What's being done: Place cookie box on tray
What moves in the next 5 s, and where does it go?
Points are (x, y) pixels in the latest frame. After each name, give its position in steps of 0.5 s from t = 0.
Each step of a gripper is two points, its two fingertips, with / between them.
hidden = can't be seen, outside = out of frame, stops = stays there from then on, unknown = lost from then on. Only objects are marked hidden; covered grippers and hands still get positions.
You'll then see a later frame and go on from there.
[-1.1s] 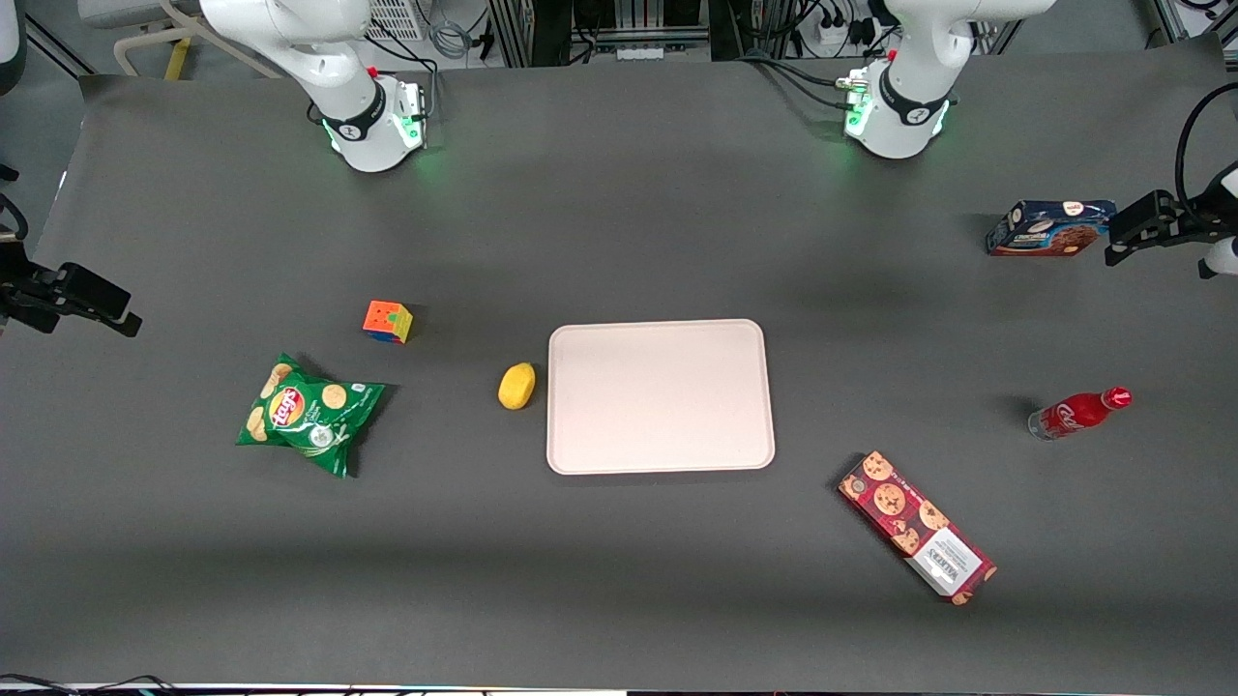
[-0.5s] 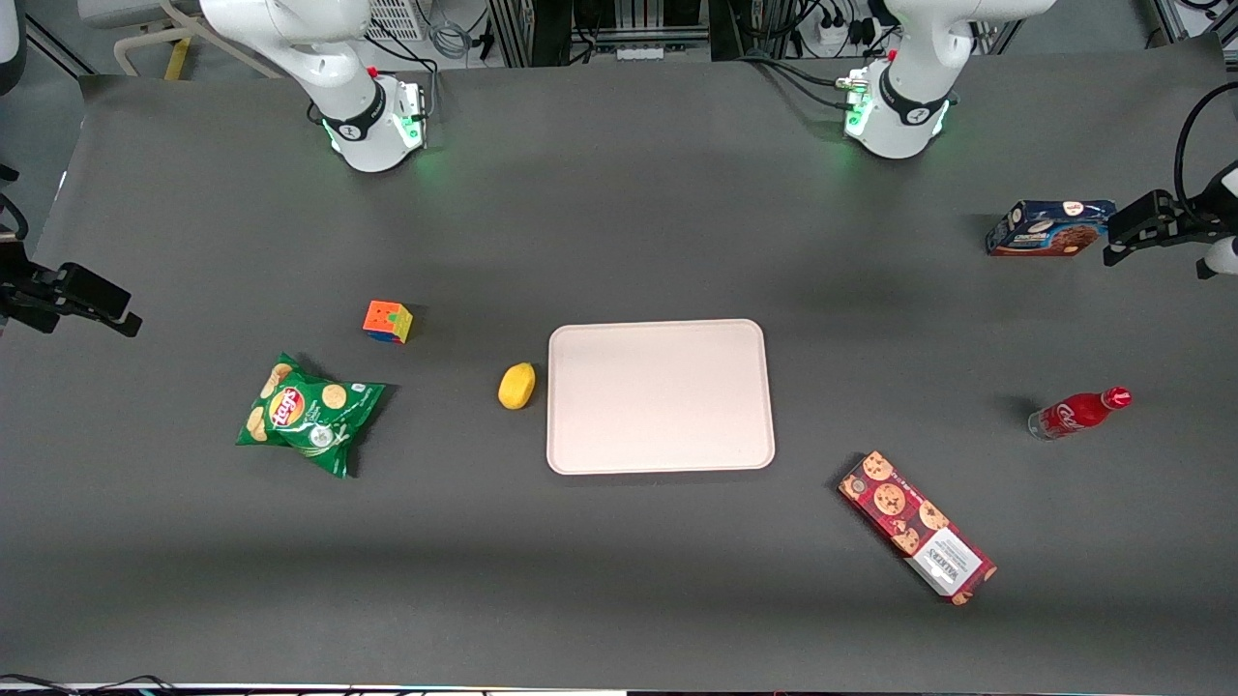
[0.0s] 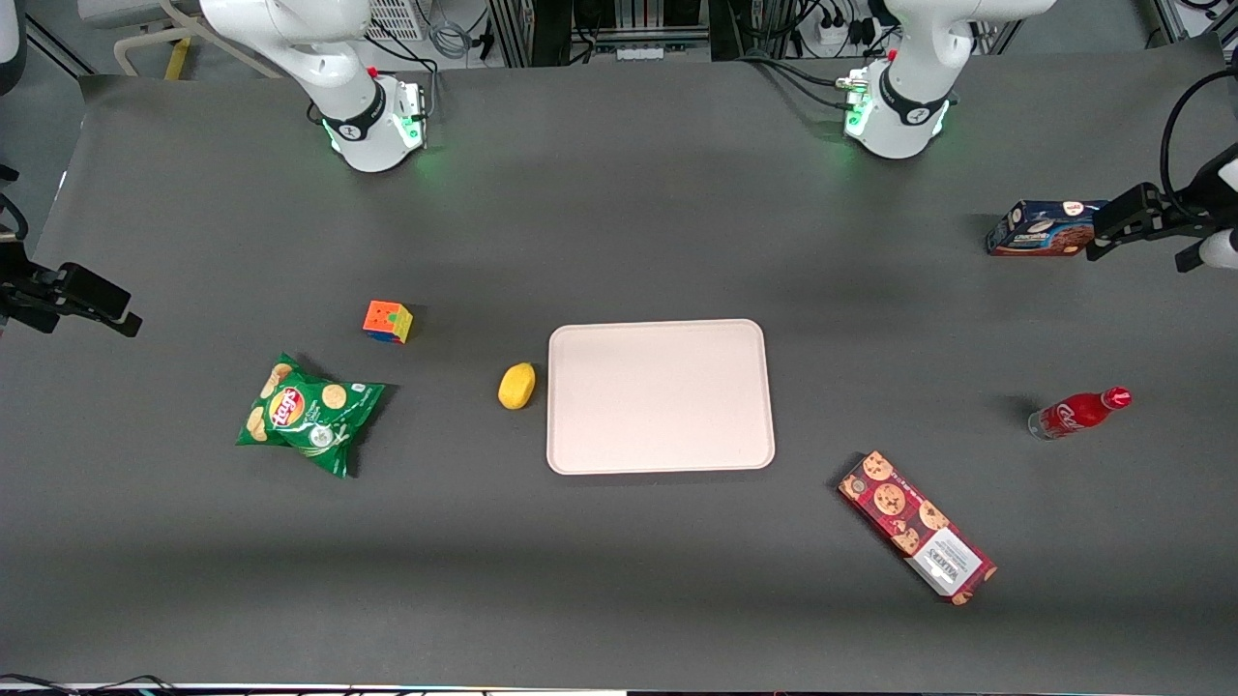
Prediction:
right gripper: (1089, 255)/(1093, 220) (1087, 240)/(1093, 205) (1127, 218)/(1132, 189) (1174, 197)/(1180, 178) (1217, 133)/(1205, 128) (1175, 172)/(1160, 167) (1127, 218)/(1107, 215) (1115, 230)/(1094, 225) (1104, 233)/(1084, 225) (1090, 239)/(1075, 226) (1103, 240)/(1093, 227)

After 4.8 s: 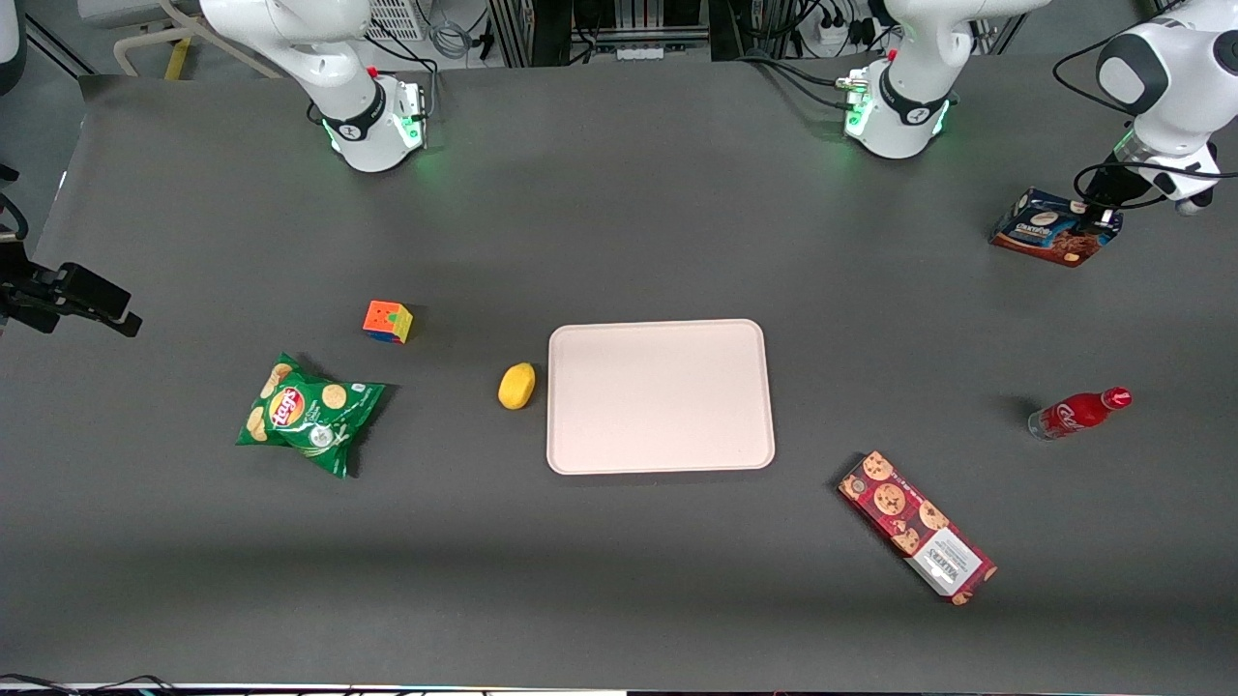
blue cookie box: (1056, 228) (1095, 240) (1145, 217) (1113, 179) (882, 255) (803, 325) (753, 374) (752, 387) stops
right gripper: (1089, 238)/(1079, 224) (1124, 244)/(1114, 230) (1169, 234)/(1161, 220) (1130, 203)/(1125, 181) (880, 282)/(890, 255) (797, 341)/(814, 330) (743, 381)/(765, 379) (739, 390)/(764, 388) (758, 393)/(779, 385) (939, 324)/(941, 302) (1066, 255)/(1066, 222)

